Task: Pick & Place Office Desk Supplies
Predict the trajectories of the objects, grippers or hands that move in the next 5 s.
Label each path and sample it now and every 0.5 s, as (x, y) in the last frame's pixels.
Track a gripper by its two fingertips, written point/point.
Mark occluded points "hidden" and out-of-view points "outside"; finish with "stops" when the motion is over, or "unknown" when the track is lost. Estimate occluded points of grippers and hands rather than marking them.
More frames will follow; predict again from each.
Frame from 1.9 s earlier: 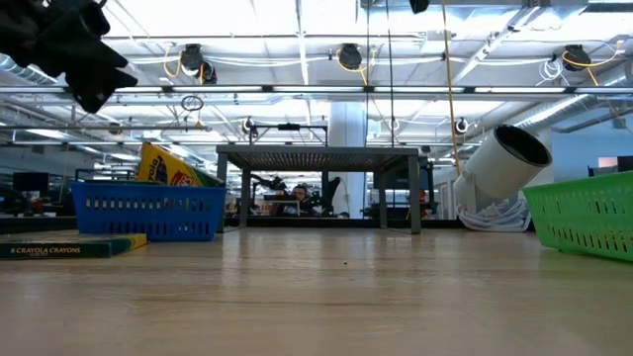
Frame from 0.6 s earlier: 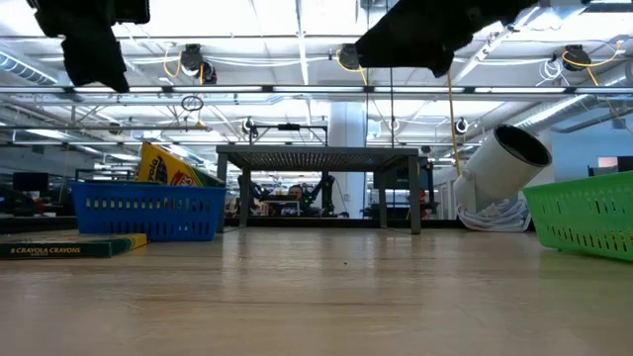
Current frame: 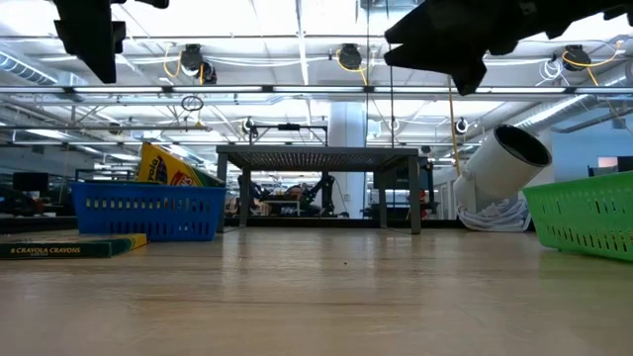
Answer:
blue plastic basket: (148, 211) (148, 211) (148, 211) (148, 211) (128, 211) (97, 211) (85, 211) stops
large yellow Crayola box: (176, 181) (176, 181) (176, 181) (176, 181) (156, 181) (126, 182) (112, 184) stops
robot's left gripper: (113, 83)/(109, 65) (184, 92)/(183, 74) (247, 148)/(251, 143) (257, 204)/(259, 207) (224, 212)/(222, 218) (183, 212)/(177, 220) (160, 208)/(155, 216) (189, 139)/(185, 135) (72, 143)/(65, 141) (44, 178)/(37, 179) (35, 180)/(35, 180)
robot's right gripper: (383, 20)/(383, 42) outside outside outside outside outside outside outside outside outside outside

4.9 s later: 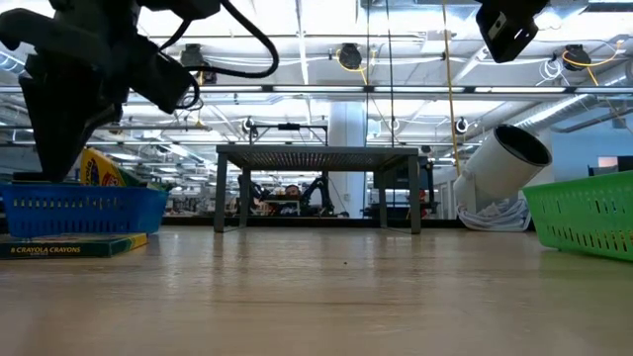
flat green and yellow 8-crayon box: (67, 245) (67, 245) (67, 245) (67, 245) (134, 247) (201, 249) stops
robot's left gripper: (37, 180)/(36, 180) (27, 204)/(26, 204) outside (20, 261)/(20, 261) (81, 252)/(81, 253) (147, 239)/(147, 239) (159, 236)/(158, 237) (140, 232)/(140, 233) (165, 233)/(165, 233) (153, 227)/(153, 227) (189, 217)/(187, 219)

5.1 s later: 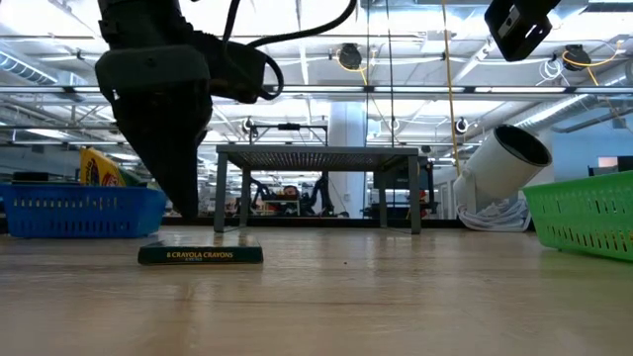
robot's left gripper: (190, 215)/(188, 219) (220, 111)/(227, 105) outside outside outside (167, 12)/outside (174, 46)/(167, 21) (179, 50)/(172, 22) (204, 45)/(201, 11) (267, 12)/outside (278, 45)/(304, 19)
robot's right gripper: outside outside outside outside outside outside outside outside outside (547, 11)/(536, 21) (546, 16)/(536, 25)

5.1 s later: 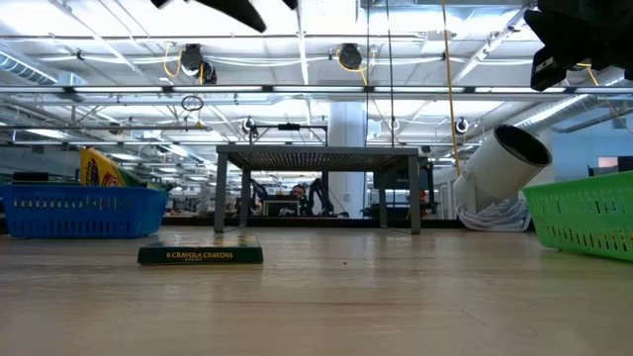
robot's left gripper: (270, 32)/(298, 9) (295, 34)/(335, 7) (318, 21)/outside (206, 99)/(267, 84) (223, 143)/(282, 130) (218, 166)/(292, 161) (189, 195)/(287, 181) (162, 218)/(271, 209) (139, 215)/(250, 219) (134, 230)/(246, 234) (145, 238)/(258, 237)

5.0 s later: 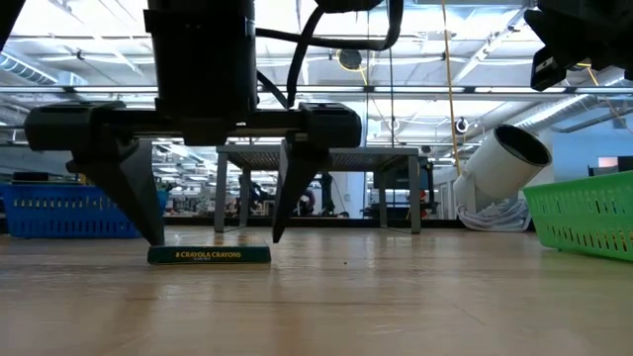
flat green and yellow 8-crayon box: (210, 249) (207, 249) (205, 249) (205, 249) (205, 249) (203, 249) (217, 244) (243, 238) (240, 188) (237, 132) (239, 117)
robot's left gripper: (145, 238)/(258, 237) (137, 260)/(252, 263) (139, 265)/(254, 267) (153, 266)/(266, 264) (154, 266)/(267, 265) (156, 268)/(269, 264) (185, 265)/(262, 259) (200, 245)/(268, 235) (190, 203)/(256, 194) (182, 147)/(241, 138) (221, 136)/(271, 125)

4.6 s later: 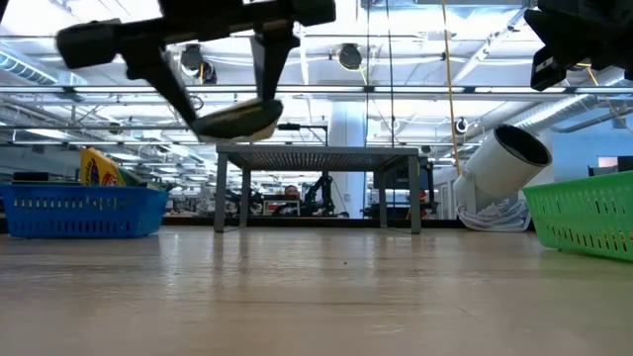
flat green and yellow 8-crayon box: (237, 121) (239, 116) (233, 114) (197, 124) (161, 135) (134, 147) (136, 163) (134, 174) (139, 178) stops
large yellow Crayola box: (111, 184) (111, 184) (111, 184) (111, 184) (111, 184) (111, 184) (105, 184) (92, 184) (87, 185) stops
robot's left gripper: (192, 138)/(249, 126) (227, 139)/(274, 129) (188, 121)/(227, 111) (113, 132)/(154, 126) (106, 138)/(149, 135) (98, 147)/(142, 144) (98, 172)/(143, 167) (88, 179)/(139, 173) (76, 182)/(142, 174) (101, 155)/(165, 145) (133, 127)/(192, 117)

